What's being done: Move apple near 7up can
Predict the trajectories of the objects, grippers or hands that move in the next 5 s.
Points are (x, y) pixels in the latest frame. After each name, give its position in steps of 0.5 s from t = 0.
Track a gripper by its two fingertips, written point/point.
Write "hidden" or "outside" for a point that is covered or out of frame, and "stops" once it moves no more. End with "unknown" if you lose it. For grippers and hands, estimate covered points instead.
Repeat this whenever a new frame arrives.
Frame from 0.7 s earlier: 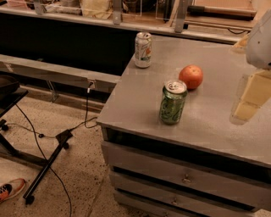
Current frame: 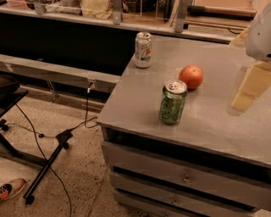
red apple: (191, 77) (191, 77) (191, 77) (191, 77) (191, 77) (191, 77) (191, 77) (189, 77) (187, 78) (187, 76) (182, 67)
robot gripper: (233, 113)/(230, 46) (225, 87)/(226, 33) (216, 70)/(221, 25) (204, 71)/(213, 32) (196, 79)/(206, 44) (190, 87)/(199, 56) (186, 87)/(194, 64) (183, 88)/(189, 70) (183, 88)/(188, 71) (182, 86)/(187, 69) (176, 77)/(181, 61)

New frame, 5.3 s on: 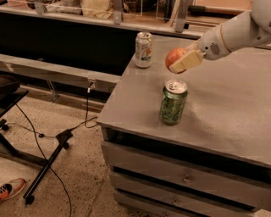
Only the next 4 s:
red apple: (177, 61) (169, 60) (164, 62) (161, 63) stops
robot gripper: (172, 70)/(177, 55) (162, 69)/(168, 54) (158, 70)/(164, 56) (154, 70)/(160, 57) (153, 71)/(159, 57) (153, 72)/(162, 53) (151, 76)/(166, 48) (159, 74)/(172, 45) (170, 71)/(182, 42)

